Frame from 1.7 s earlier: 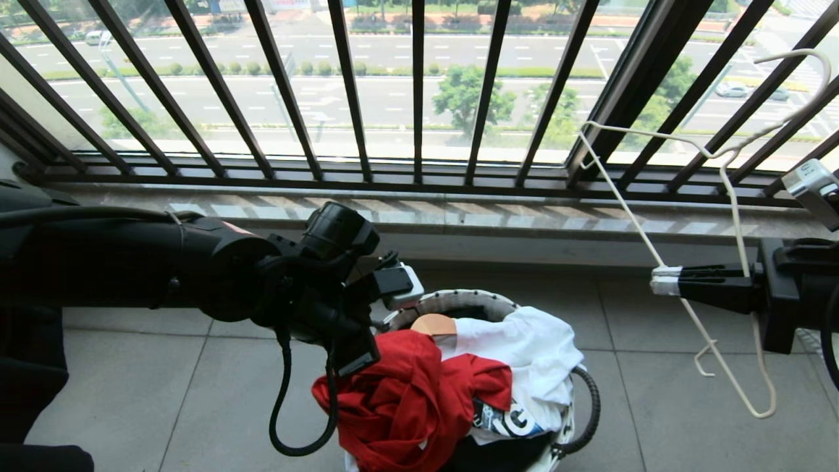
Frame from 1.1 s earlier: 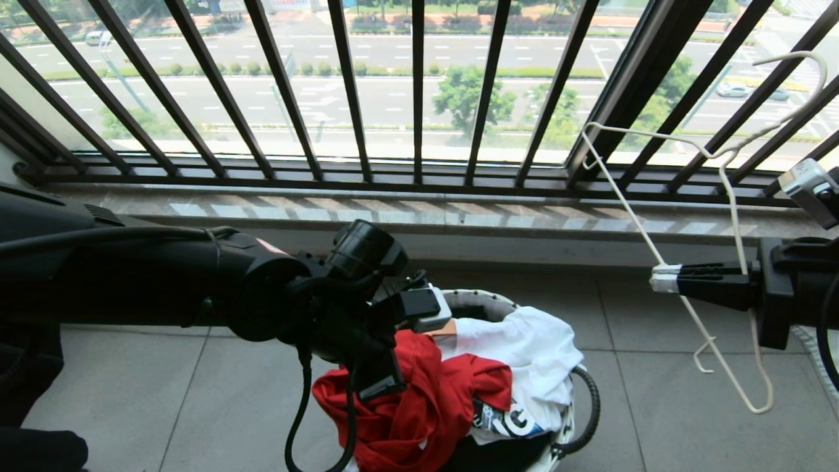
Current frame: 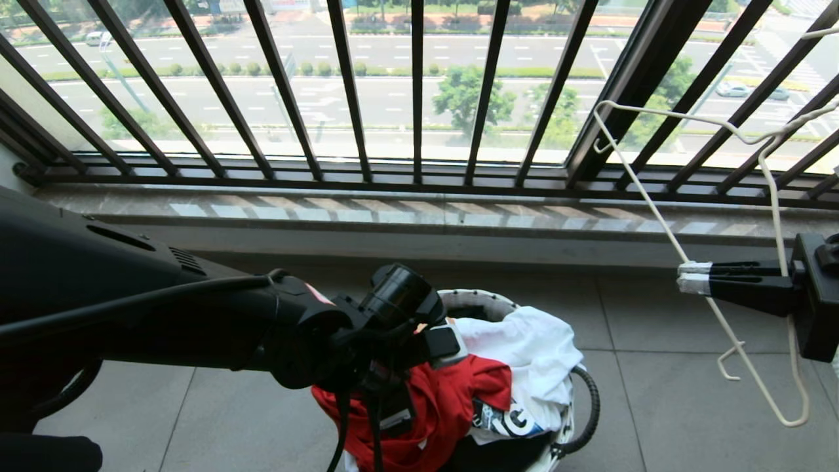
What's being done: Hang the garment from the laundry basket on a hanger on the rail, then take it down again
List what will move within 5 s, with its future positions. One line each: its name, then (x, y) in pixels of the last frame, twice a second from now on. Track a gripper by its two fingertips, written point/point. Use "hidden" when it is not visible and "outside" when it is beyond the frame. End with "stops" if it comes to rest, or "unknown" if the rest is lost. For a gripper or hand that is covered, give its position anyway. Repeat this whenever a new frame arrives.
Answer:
white wire hanger: (735, 223) (732, 191) (729, 188) (729, 182) stops
robot's left gripper: (396, 353)/(417, 422) (397, 343)/(419, 412) (395, 340)/(417, 405) (405, 323)/(430, 382) (393, 319)/(418, 383) (381, 316)/(405, 377) (384, 309)/(408, 366) (384, 291)/(410, 345) (378, 281)/(407, 334) (378, 294)/(406, 349) (384, 303)/(410, 359)
robot's right gripper: (685, 277)/(686, 270) (688, 230)/(686, 224) (682, 230)/(681, 225) (686, 228)/(685, 222) (683, 221)/(682, 216) stops

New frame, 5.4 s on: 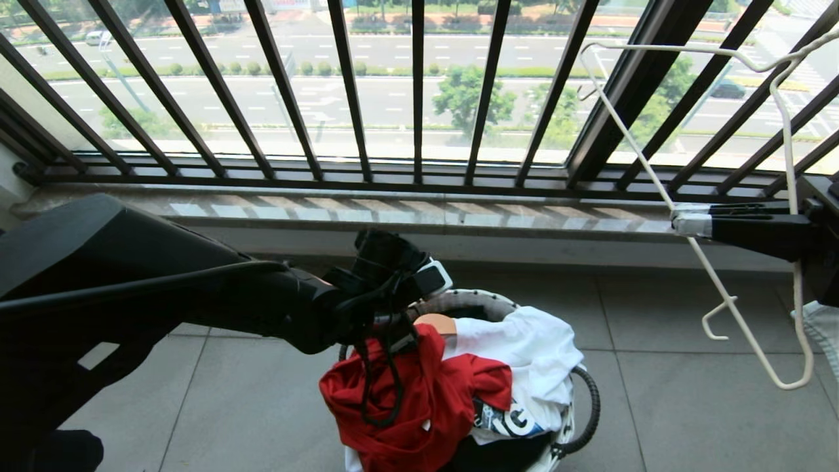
white wire hanger: (726, 176) (726, 176) (726, 176) (726, 175) (726, 173) (724, 173) (724, 173) (724, 173) (726, 173) (733, 169) (775, 155)
robot's left gripper: (393, 285)/(422, 338) (391, 291)/(421, 343) (389, 298)/(418, 352) (400, 297)/(430, 349) (408, 304)/(437, 358) (417, 293)/(449, 343) (415, 295)/(447, 344) (425, 311)/(437, 329) (426, 307)/(427, 309) (409, 301)/(411, 302) (385, 291)/(387, 293)
robot's right gripper: (682, 219)/(681, 213) (680, 219)/(680, 213) (680, 219)/(680, 213) (680, 219)/(680, 213) (681, 216)/(680, 211) (679, 216)/(678, 211) (679, 216)/(678, 211) (679, 216)/(678, 211) (679, 216)/(679, 210) (685, 205)/(684, 201) (724, 166)/(720, 165)

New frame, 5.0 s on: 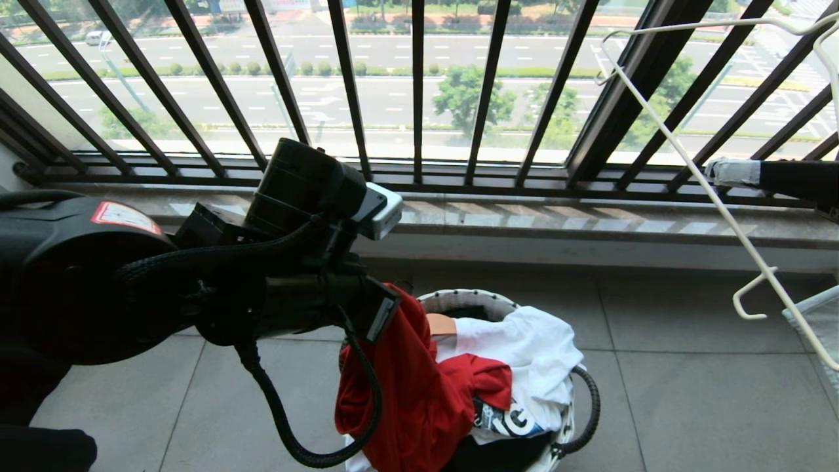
red T-shirt: (409, 385) (405, 383) (403, 385) (401, 382) (399, 377) (399, 379) (399, 382) (399, 380) (401, 370) (397, 363) (394, 362)
white wire hanger: (775, 155) (791, 171) (803, 172) (813, 168) (811, 167) (787, 170) (754, 181) (738, 185) (719, 196) (665, 230) (610, 269)
robot's left gripper: (385, 291)/(387, 293) (367, 268)/(370, 269) (364, 278)/(367, 279) (361, 260)/(363, 262) (348, 251)/(351, 252) (359, 249)/(361, 249) (359, 246)/(362, 246) (365, 247)/(368, 248) (372, 230)/(375, 230) (371, 211)/(373, 211) (335, 199)/(338, 199)
robot's right gripper: (724, 166)/(720, 165) (751, 179)/(746, 178) (764, 176)/(758, 176) (778, 180)/(772, 180) (782, 166)/(777, 167) (744, 168)/(741, 169) (702, 180)/(702, 180) (688, 185)/(689, 186) (675, 193)/(676, 193) (613, 240)/(614, 239) (563, 329)/(565, 324)

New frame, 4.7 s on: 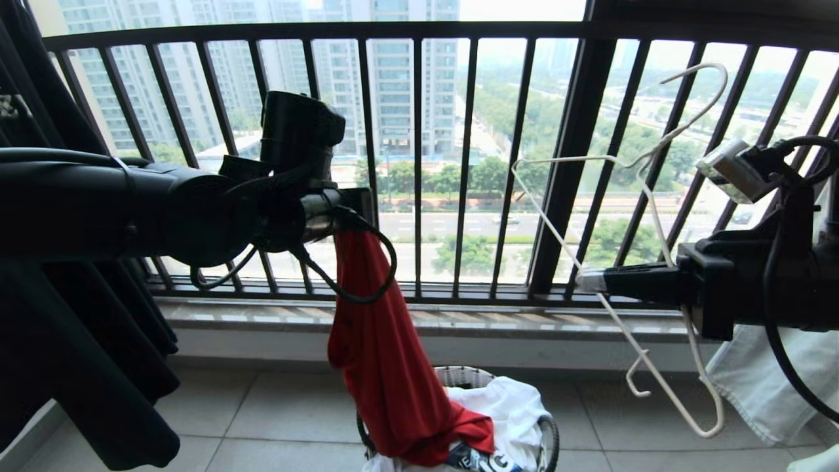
red T-shirt: (395, 362) (393, 361) (391, 361) (389, 361) (392, 360) (392, 358) (392, 356) (392, 352) (392, 348) (403, 350) (414, 351)
white wire hanger: (632, 252) (591, 284) (550, 316) (509, 335) (486, 339) (472, 327) (468, 311) (482, 295) (489, 290) stops
robot's left gripper: (352, 206)/(354, 206) (335, 200)/(337, 200) (340, 205)/(342, 205) (342, 205)/(345, 204) (357, 203)/(360, 203) (360, 200)/(362, 199) (360, 195)/(363, 195) (353, 194)/(355, 194) (353, 191)/(356, 191) (402, 209)/(405, 209) (429, 234)/(432, 235)
robot's right gripper: (582, 279)/(583, 276) (555, 372)/(557, 364) (542, 436)/(542, 422) outside/(520, 460) outside/(490, 458) (471, 463)/(471, 446) (449, 422)/(451, 410) (465, 384)/(468, 374) (480, 364)/(482, 355) (469, 379)/(471, 369) (476, 358)/(479, 349)

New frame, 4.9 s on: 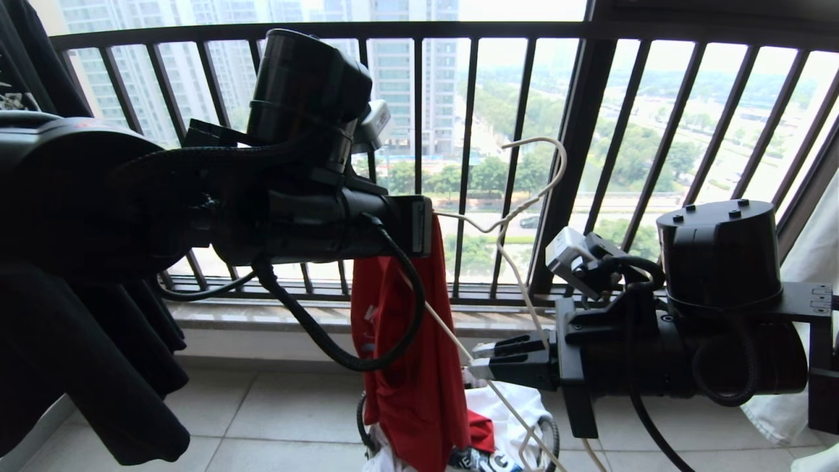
red T-shirt: (412, 351) (420, 350) (429, 348) (437, 345) (446, 343) (453, 341) (458, 341) (459, 336) (461, 332) (458, 326) (432, 318)
white wire hanger: (486, 286) (493, 282) (499, 278) (505, 275) (511, 272) (517, 269) (522, 267) (523, 264) (524, 261) (518, 255) (483, 239)
robot's left gripper: (425, 229)/(428, 230) (448, 240)/(451, 240) (476, 231)/(479, 231) (495, 217)/(499, 217) (510, 222)/(514, 222) (520, 222)/(524, 222) (524, 223)/(528, 224) (509, 222)/(544, 228) (427, 199)/(502, 209) (311, 197)/(335, 203) (277, 210)/(278, 212)
robot's right gripper: (474, 363)/(477, 353) (483, 341)/(486, 333) (484, 343)/(487, 335) (485, 342)/(488, 333) (488, 344)/(490, 335) (488, 343)/(491, 334) (490, 338)/(493, 329) (492, 335)/(495, 327) (492, 336)/(495, 328) (489, 332)/(491, 323) (455, 322)/(458, 313)

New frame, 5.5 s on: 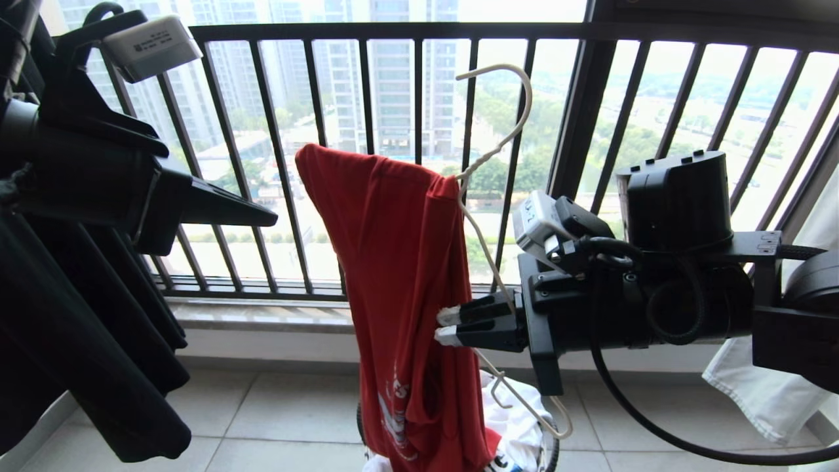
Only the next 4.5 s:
red T-shirt: (404, 317) (401, 333) (395, 351) (388, 368) (385, 375) (385, 373) (382, 369) (380, 365) stops
white wire hanger: (450, 241) (442, 246) (437, 269) (431, 293) (430, 303) (434, 302) (434, 297) (433, 293) (429, 290) (426, 291)
robot's left gripper: (274, 213)/(276, 214) (262, 213)/(264, 215) (266, 240)/(269, 247) (255, 245)/(262, 307) (299, 217)/(318, 280) (346, 214)/(363, 274) (366, 230)/(385, 289) (377, 230)/(397, 290) (386, 233)/(404, 287) (394, 254)/(397, 262)
robot's right gripper: (440, 330)/(442, 318) (476, 318)/(475, 307) (484, 339)/(483, 328) (485, 363)/(483, 351) (482, 374)/(480, 360) (492, 376)/(489, 361) (495, 373)/(492, 358) (495, 370)/(492, 355) (493, 365)/(491, 350) (493, 362)/(490, 347)

